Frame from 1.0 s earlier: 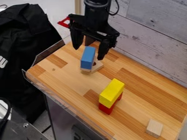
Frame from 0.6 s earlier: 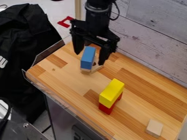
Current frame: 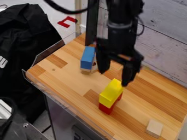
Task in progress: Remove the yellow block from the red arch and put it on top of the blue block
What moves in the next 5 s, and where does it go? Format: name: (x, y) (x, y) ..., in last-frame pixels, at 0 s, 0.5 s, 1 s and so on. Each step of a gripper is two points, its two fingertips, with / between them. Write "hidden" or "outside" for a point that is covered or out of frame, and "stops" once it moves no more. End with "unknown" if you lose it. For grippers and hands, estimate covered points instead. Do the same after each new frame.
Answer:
yellow rectangular block: (112, 93) (112, 93) (112, 93) (111, 91) (110, 87) (107, 81) (100, 65) (92, 50) (87, 45) (85, 46) (86, 51)
black robot gripper: (102, 73)/(124, 86) (96, 83)/(117, 96) (96, 86)/(117, 99) (97, 87)/(117, 98) (98, 85)/(116, 95) (97, 81)/(113, 89) (91, 67)/(107, 73) (84, 52)/(100, 56) (79, 48)/(94, 51) (77, 49)/(92, 52) (77, 54)/(93, 56)

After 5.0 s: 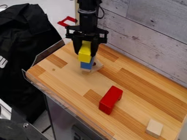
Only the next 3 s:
black robot gripper: (77, 54)/(93, 56) (78, 54)/(93, 57) (78, 54)/(95, 57) (73, 45)/(94, 48) (71, 40)/(96, 45) (79, 55)/(105, 65) (88, 72)/(113, 83)

